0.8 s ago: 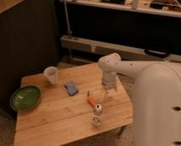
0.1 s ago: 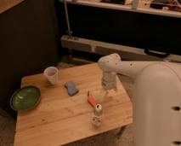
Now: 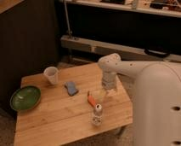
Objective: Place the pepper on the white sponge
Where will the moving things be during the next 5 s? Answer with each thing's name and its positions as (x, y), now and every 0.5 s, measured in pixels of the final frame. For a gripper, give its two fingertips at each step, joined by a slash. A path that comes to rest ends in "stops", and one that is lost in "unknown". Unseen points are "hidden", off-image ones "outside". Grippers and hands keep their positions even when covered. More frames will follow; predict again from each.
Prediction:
orange pepper: (92, 100) (92, 100) (92, 100) (92, 100) (92, 100) (92, 100) (92, 100) (92, 101) (92, 104) (89, 102) (82, 91)
robot's right gripper: (101, 100)/(113, 90) (101, 100)/(113, 90) (101, 100)/(113, 90) (100, 98)/(113, 88) (92, 90)/(105, 82) (87, 94)/(100, 85) (85, 102)/(97, 92) (82, 106)/(93, 95) (85, 105)/(90, 100) (88, 104)/(91, 101) (78, 85)/(81, 83)

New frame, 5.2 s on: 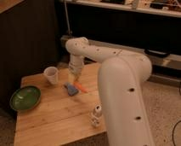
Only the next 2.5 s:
orange pepper: (80, 87) (77, 86) (75, 86) (73, 85) (72, 86) (72, 87)
robot's right gripper: (74, 82)/(76, 81) (64, 79)/(66, 77) (67, 79)/(69, 77) (66, 81)/(68, 79) (65, 84)/(70, 80) (62, 86)/(72, 78)

